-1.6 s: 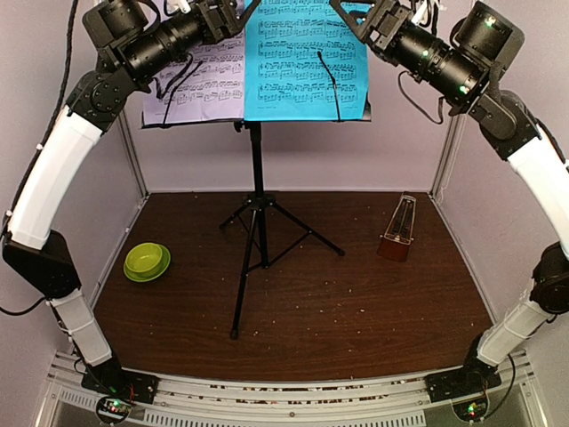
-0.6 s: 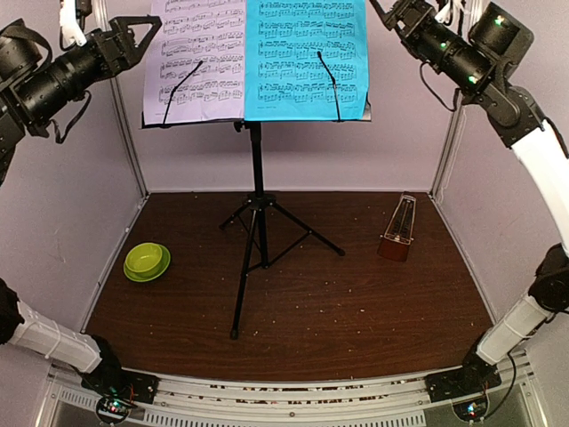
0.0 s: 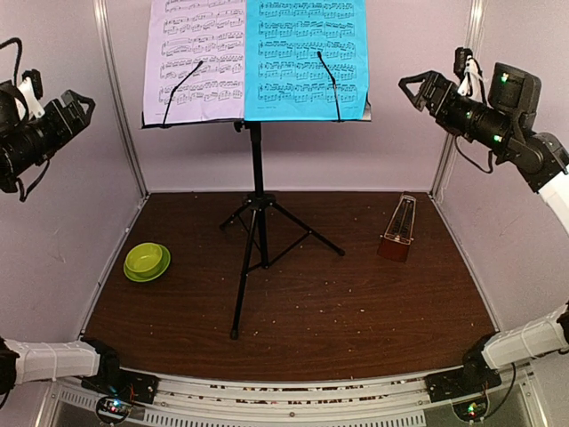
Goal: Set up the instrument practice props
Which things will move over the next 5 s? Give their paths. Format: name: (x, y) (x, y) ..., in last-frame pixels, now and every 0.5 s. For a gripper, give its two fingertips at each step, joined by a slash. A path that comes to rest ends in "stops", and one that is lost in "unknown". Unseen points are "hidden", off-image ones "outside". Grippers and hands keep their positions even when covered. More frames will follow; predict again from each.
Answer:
brown wooden metronome: (397, 230) (397, 230) (397, 230) (397, 230) (397, 232) (395, 238) (374, 262) (350, 286) (327, 309) (319, 312) (317, 315)
clear plastic metronome cover: (401, 221) (401, 221) (401, 221) (401, 221) (401, 223) (400, 230) (386, 252) (367, 276) (348, 298) (340, 299) (337, 303)
robot's left gripper: (72, 125)/(98, 103) (96, 208)/(124, 185) (109, 243)/(137, 221) (113, 255)/(141, 234) (120, 258)/(147, 239) (155, 256)/(182, 251) (195, 268)/(218, 279) (254, 287)/(274, 315) (273, 299)/(290, 333) (286, 312)/(302, 342) (287, 321)/(302, 347)
robot's right gripper: (403, 81)/(426, 100) (430, 152)/(462, 170) (413, 186)/(446, 202) (403, 194)/(431, 205) (401, 200)/(418, 206) (399, 208)/(415, 212) (387, 229)/(400, 233) (362, 253)/(370, 256) (344, 274)/(349, 272) (335, 272)/(341, 270) (332, 276)/(338, 274)

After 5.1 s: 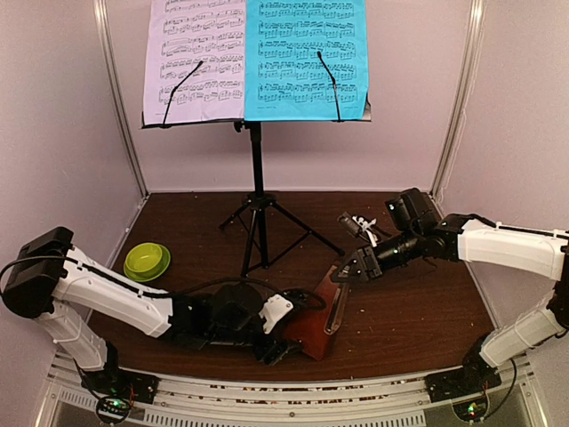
brown wooden metronome: (317, 316) (317, 316) (317, 316) (317, 315) (317, 314) (319, 310) (331, 290) (331, 297) (322, 300) stops
clear plastic metronome cover: (337, 304) (338, 304) (337, 304) (338, 303) (338, 302) (339, 298) (350, 280) (343, 290) (329, 295) (326, 295) (324, 295)
robot's left gripper: (288, 322)/(302, 347) (286, 325)/(298, 346) (287, 324)/(301, 350) (289, 325)/(301, 348) (288, 326)/(299, 346) (284, 324)/(298, 347) (267, 295)/(290, 323) (256, 278)/(285, 303) (250, 277)/(281, 302) (246, 272)/(278, 296) (246, 272)/(278, 294)
robot's right gripper: (332, 278)/(338, 275) (332, 278)/(338, 275) (331, 277)/(337, 274) (331, 277)/(337, 274) (331, 275)/(337, 273) (330, 275)/(337, 273) (346, 252)/(358, 250) (337, 268)/(354, 266) (308, 267)/(339, 263) (343, 254)/(372, 256) (356, 295)/(367, 295)

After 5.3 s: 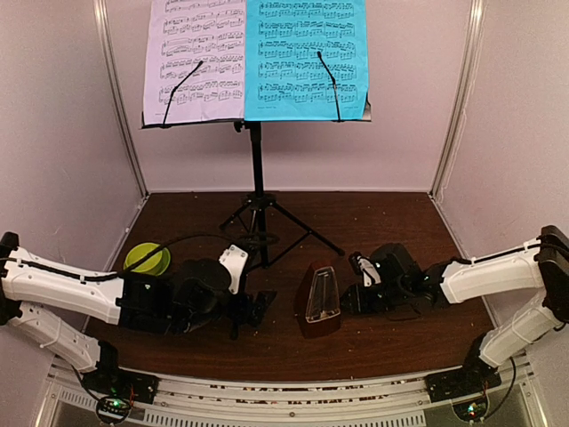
brown wooden metronome: (317, 302) (303, 304) (295, 305) (295, 305) (289, 303) (291, 282) (275, 290) (264, 295) (252, 297) (210, 303) (197, 307)
clear plastic metronome cover: (323, 295) (304, 299) (295, 301) (295, 301) (287, 298) (288, 277) (273, 285) (262, 290) (250, 294) (202, 297) (192, 300)
robot's left gripper: (241, 273)/(275, 293) (261, 263)/(297, 280) (286, 264)/(322, 278) (286, 280)/(313, 290) (282, 273)/(306, 284) (285, 246)/(311, 259) (270, 261)/(296, 274) (253, 265)/(281, 275) (241, 271)/(269, 281) (183, 271)/(213, 277) (182, 279)/(211, 284)
robot's right gripper: (337, 305)/(343, 305) (313, 319)/(319, 318) (326, 297)/(332, 296) (340, 290)/(349, 289) (340, 289)/(353, 285) (340, 294)/(352, 285) (323, 321)/(333, 308) (306, 332)/(315, 317) (296, 321)/(306, 306) (264, 311)/(273, 295) (227, 328)/(234, 313)

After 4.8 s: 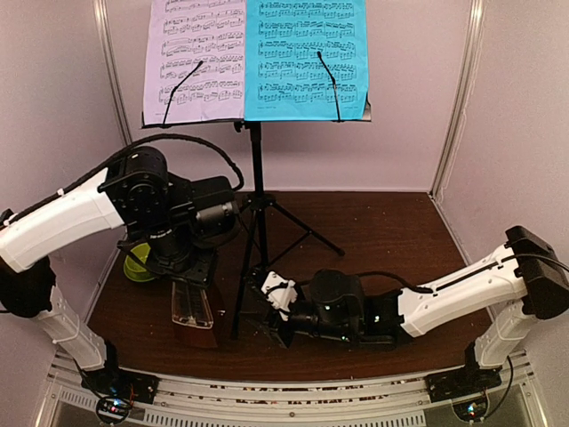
brown wooden metronome: (197, 308) (197, 305) (204, 307) (207, 306) (209, 305) (210, 305) (209, 304) (209, 302) (209, 300) (219, 293) (253, 285)
clear plastic metronome cover: (191, 302) (193, 298) (201, 299) (203, 298) (205, 297) (205, 297) (204, 295) (203, 294) (201, 292) (205, 289) (234, 286)
robot's left gripper: (179, 277)/(208, 283) (180, 277)/(209, 280) (187, 278)/(216, 282) (191, 277)/(219, 280) (192, 277)/(221, 280) (193, 277)/(221, 280) (193, 276)/(221, 279) (191, 272)/(219, 276) (191, 269)/(218, 274) (187, 267)/(212, 272) (221, 251)/(244, 262)
robot's right gripper: (240, 315)/(249, 299) (227, 336)/(233, 322) (230, 327)/(236, 317) (234, 320)/(240, 312) (237, 312)/(238, 311) (237, 312)/(241, 307) (237, 312)/(238, 311) (237, 309)/(237, 309) (236, 306)/(236, 306) (243, 313)/(248, 305) (287, 297)/(301, 277)

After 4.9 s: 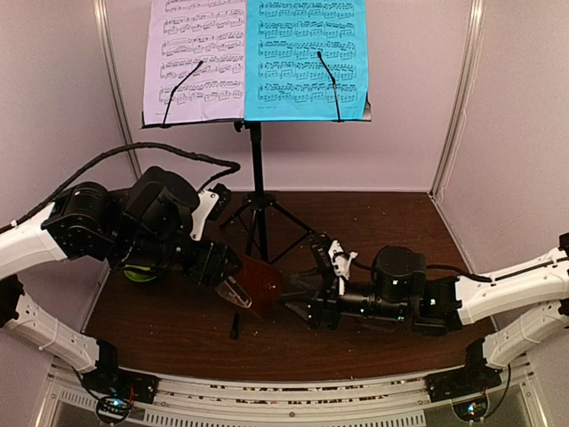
brown wooden metronome: (247, 285) (291, 291) (315, 301) (325, 306) stops
clear plastic metronome cover: (228, 286) (276, 291) (302, 299) (313, 302) (320, 301) (322, 300) (322, 300) (322, 300) (321, 300) (299, 302) (232, 315)
robot's left gripper: (216, 253)/(239, 264) (270, 262)/(291, 279) (312, 279)/(329, 297) (317, 276)/(333, 293) (325, 263)/(346, 285) (306, 266)/(327, 288) (320, 266)/(338, 287) (325, 274)/(337, 287) (325, 274)/(335, 287) (307, 273)/(316, 286) (229, 294)/(240, 302)
robot's right gripper: (279, 299)/(291, 280) (336, 282)/(363, 264) (364, 280)/(391, 276) (373, 275)/(399, 274) (363, 285)/(391, 282) (356, 273)/(382, 270) (341, 265)/(367, 264) (339, 269)/(364, 269) (340, 272)/(363, 272) (339, 270)/(362, 271) (334, 265)/(358, 264)

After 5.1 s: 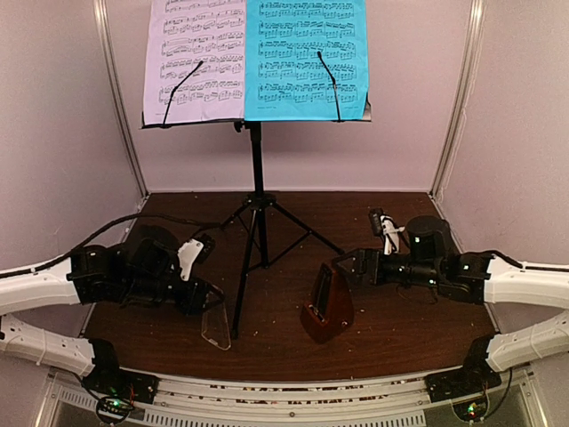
brown wooden metronome: (328, 304) (327, 304) (328, 305) (328, 305) (328, 305) (323, 301) (309, 288) stops
clear plastic metronome cover: (215, 318) (186, 321) stops
robot's left gripper: (210, 291)/(221, 298) (182, 297)/(195, 300) (187, 297)/(200, 299) (185, 297)/(206, 301) (182, 286)/(205, 290) (178, 281)/(201, 285) (174, 284)/(198, 287) stops
robot's right gripper: (333, 265)/(357, 263) (333, 265)/(356, 263) (336, 267)/(361, 265) (349, 258)/(373, 255) (363, 317)/(382, 315) (348, 312)/(359, 311) (329, 290)/(341, 289) (332, 279)/(354, 272) (317, 283)/(341, 274) (310, 276)/(335, 268) (313, 271)/(333, 266)

